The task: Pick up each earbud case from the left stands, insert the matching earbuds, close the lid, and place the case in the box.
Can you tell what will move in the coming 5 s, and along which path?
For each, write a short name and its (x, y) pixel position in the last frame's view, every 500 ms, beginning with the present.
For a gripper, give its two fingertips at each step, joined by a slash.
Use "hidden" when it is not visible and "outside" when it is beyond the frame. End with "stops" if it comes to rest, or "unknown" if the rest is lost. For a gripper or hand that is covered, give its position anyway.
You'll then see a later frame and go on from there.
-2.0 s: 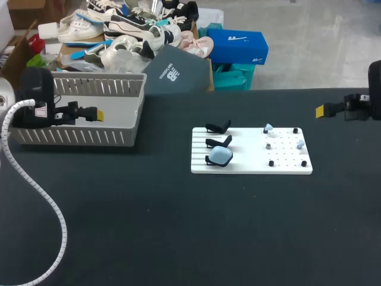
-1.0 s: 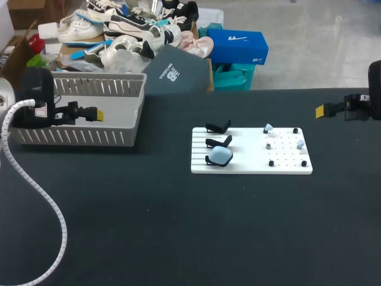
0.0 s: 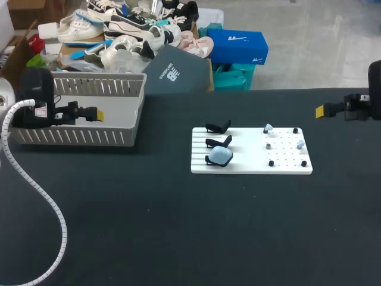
robot's left gripper: (75, 121)/(102, 118) (75, 121)/(102, 118) (91, 106)/(117, 113) (128, 112)/(146, 131) (158, 118)/(162, 145) (186, 131)/(186, 157) (201, 139)/(202, 165) (212, 146)/(213, 172) (216, 147)/(218, 172) (216, 144)/(219, 168) (216, 149)/(218, 166)

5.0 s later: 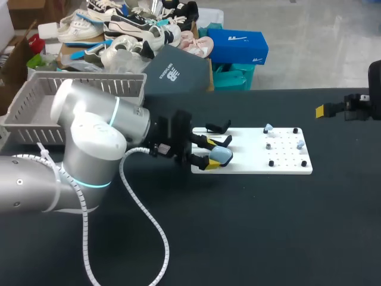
light blue earbud case: (220, 155) (220, 155) (221, 154) (221, 153) (218, 145) (221, 130) (228, 120) (235, 119) (237, 118) (237, 120) (236, 116)
robot's left gripper: (216, 149)/(218, 166) (217, 150)/(218, 163) (218, 153)/(219, 161) (218, 153)/(219, 160) (216, 146)/(217, 152) (217, 129)/(219, 136) (226, 121)/(229, 127) (231, 120)/(234, 127) (235, 120)/(238, 126) (234, 125)/(237, 132) (233, 118)/(235, 126)
robot's right gripper: (319, 114)/(345, 116) (319, 114)/(345, 116) (319, 114)/(345, 116) (319, 114)/(345, 116) (319, 114)/(345, 116) (295, 122)/(321, 121) (258, 122)/(282, 118) (245, 123)/(269, 119) (247, 123)/(269, 118) (248, 120)/(271, 115) (259, 127)/(285, 123)

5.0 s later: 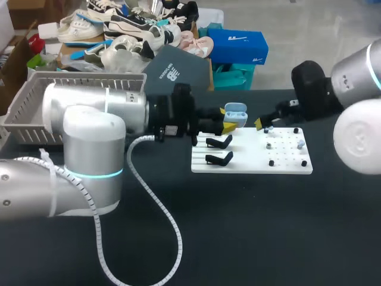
light blue earbud case: (236, 116) (243, 123) (250, 130) (254, 131) stops
robot's left gripper: (233, 118)/(235, 126) (239, 128)/(240, 136) (249, 135)/(249, 144) (252, 132)/(253, 142) stops
robot's right gripper: (259, 127)/(285, 123) (271, 140)/(299, 136) (284, 148)/(313, 144) (293, 152)/(323, 147) (299, 153)/(330, 143) (301, 152)/(328, 135) (294, 153)/(317, 136) (295, 150)/(316, 136) (297, 150)/(312, 140) (299, 150)/(310, 142) (301, 148)/(308, 143)

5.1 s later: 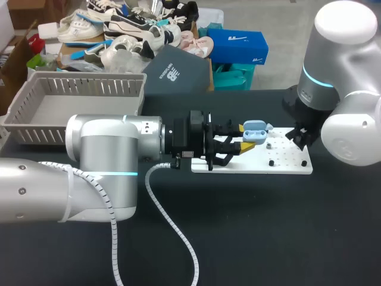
light blue earbud: hidden hidden hidden hidden hidden (330, 151) (324, 152) (309, 149) (291, 141) (272, 133) (267, 131)
robot's right gripper: (302, 147)/(308, 143) (301, 147)/(306, 143) (301, 146)/(305, 144) (303, 142)/(308, 140) (304, 143)/(309, 140) (314, 148)/(319, 147) (327, 157)/(334, 158) (303, 145)/(310, 149) (276, 134)/(283, 137) (269, 136)/(275, 139) (262, 130)/(268, 133)

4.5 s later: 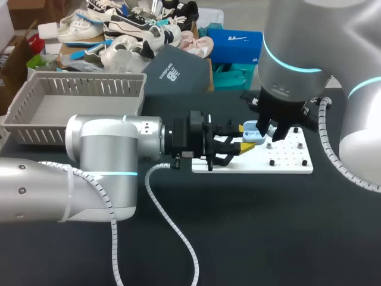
light blue earbud: (271, 132) (267, 131) (263, 130) (259, 129) (259, 130) (258, 132) stops
robot's right gripper: (269, 136)/(275, 139) (261, 130)/(267, 133) (259, 131)/(265, 134) (259, 130)/(265, 133) (259, 130)/(265, 134) (259, 132)/(265, 135) (258, 133)/(264, 137) (253, 133)/(266, 140) (257, 141)/(270, 149) (258, 142)/(271, 150) (259, 139)/(271, 146)

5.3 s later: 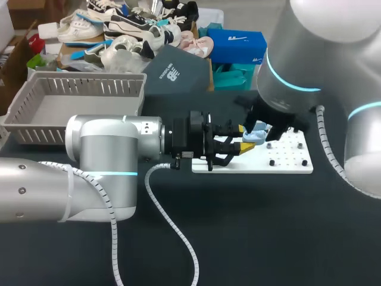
robot's right gripper: (254, 132)/(268, 138) (270, 142)/(288, 142) (296, 137)/(315, 137) (285, 135)/(323, 134) (288, 132)/(325, 132) (285, 125)/(318, 126) (266, 127)/(296, 130) (263, 130)/(289, 135) (263, 129)/(278, 132) stops

